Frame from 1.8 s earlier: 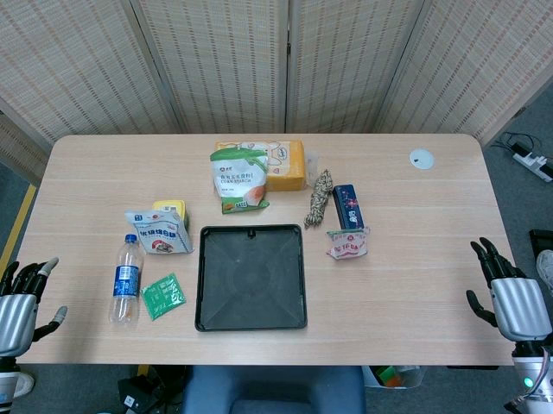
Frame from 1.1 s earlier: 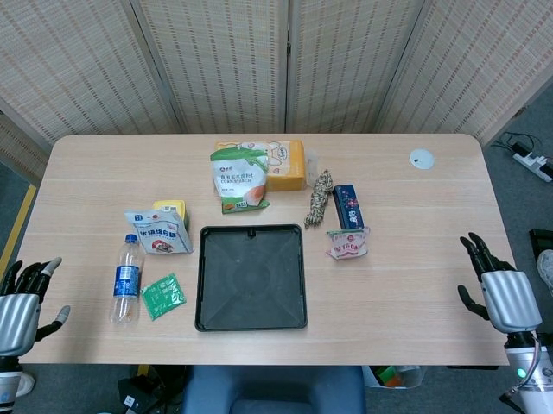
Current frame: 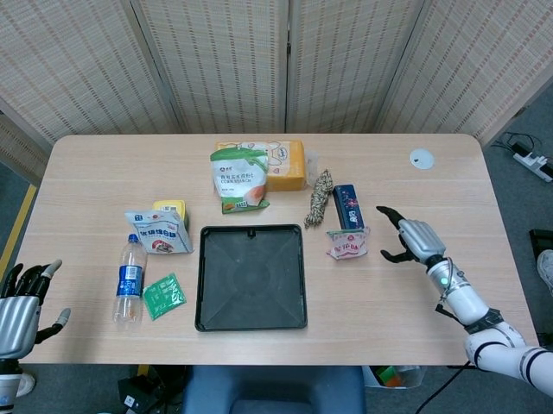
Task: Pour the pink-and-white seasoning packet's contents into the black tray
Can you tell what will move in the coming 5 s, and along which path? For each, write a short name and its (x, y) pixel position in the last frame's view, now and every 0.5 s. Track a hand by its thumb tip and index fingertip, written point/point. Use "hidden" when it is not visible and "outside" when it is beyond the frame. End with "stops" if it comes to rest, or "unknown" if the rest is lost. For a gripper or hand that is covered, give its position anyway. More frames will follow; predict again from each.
pink-and-white seasoning packet: (348, 244) (348, 244) (341, 254) (328, 267) (327, 269) (332, 264) (331, 268) (329, 277) (328, 290) (333, 310) (333, 310)
left robot hand: (68, 310)/(60, 261) (67, 310)/(59, 262) (63, 313)/(54, 264) (59, 315)/(49, 266) (59, 316)/(50, 267) (62, 315)/(53, 266) stops
right robot hand: (382, 251)/(377, 208) (359, 255)/(354, 220) (340, 255)/(348, 239) (327, 271)/(328, 259) (332, 267)/(333, 258) (347, 252)/(346, 247) (344, 257)/(341, 251) (341, 277)/(334, 266) (343, 294)/(332, 277) (355, 289)/(344, 266) (359, 307)/(325, 271)

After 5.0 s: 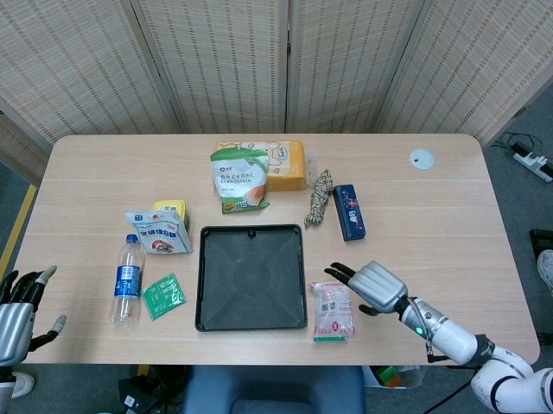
pink-and-white seasoning packet: (333, 310) (333, 310) (333, 309) (336, 309) (338, 309) (338, 305) (341, 298) (342, 289) (335, 271) (317, 258) (301, 247)
right robot hand: (359, 307)/(325, 271) (345, 312)/(319, 291) (339, 314)/(318, 300) (340, 314)/(324, 300) (340, 312)/(325, 298) (340, 308)/(326, 293) (342, 301)/(331, 287) (344, 291)/(334, 276) (344, 275)/(329, 256) (322, 264)/(306, 248) (303, 254)/(286, 240)

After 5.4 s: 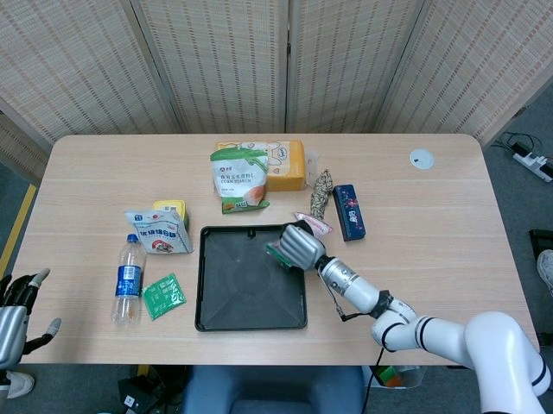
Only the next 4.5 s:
pink-and-white seasoning packet: (299, 241) (298, 236) (296, 239) (304, 244) (317, 246) (327, 251) (321, 253) (315, 251) stops
left robot hand: (59, 320)/(48, 270) (59, 320)/(48, 270) (59, 320)/(49, 270) (63, 319)/(54, 269) (69, 318)/(61, 268) (71, 318)/(63, 267) (70, 318)/(63, 267) (71, 318)/(64, 267) (73, 316)/(66, 265) (78, 312)/(71, 261)
right robot hand: (300, 247)/(283, 233) (298, 243)/(281, 229) (302, 250)/(285, 229) (311, 258)/(302, 231) (318, 261)/(319, 230) (325, 264)/(329, 234) (319, 266)/(321, 235) (319, 265)/(313, 230) (327, 263)/(319, 220) (364, 264)/(355, 218)

